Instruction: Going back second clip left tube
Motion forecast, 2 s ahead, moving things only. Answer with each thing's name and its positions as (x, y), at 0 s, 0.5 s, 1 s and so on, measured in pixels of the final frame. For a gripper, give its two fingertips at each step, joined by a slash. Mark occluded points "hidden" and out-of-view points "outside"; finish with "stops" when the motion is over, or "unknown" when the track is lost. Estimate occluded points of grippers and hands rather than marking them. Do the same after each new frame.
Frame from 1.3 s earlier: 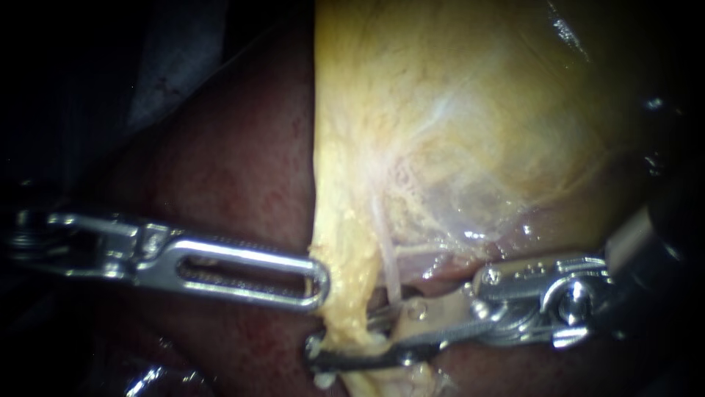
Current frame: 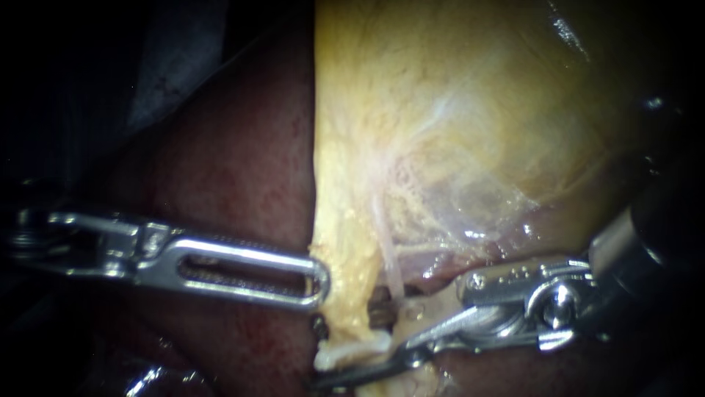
white surgical clip: (352, 348) (351, 346) (356, 345) (365, 344) (375, 343)
white surgical clip: (354, 368) (354, 364) (359, 362) (368, 362) (377, 362)
thick yellow tube: (349, 303) (348, 300) (355, 298) (370, 296) (384, 294)
thin pink tube: (391, 269) (390, 268) (396, 267) (407, 267) (418, 266)
left gripper: (327, 286)/(323, 277) (326, 281)/(320, 273) (337, 277)/(331, 269) (356, 273)/(351, 266) (376, 270)/(371, 263)
right gripper: (311, 385)/(316, 326) (394, 355)/(398, 292) (454, 325)/(455, 259) (499, 296)/(495, 227) (543, 267)/(535, 196)

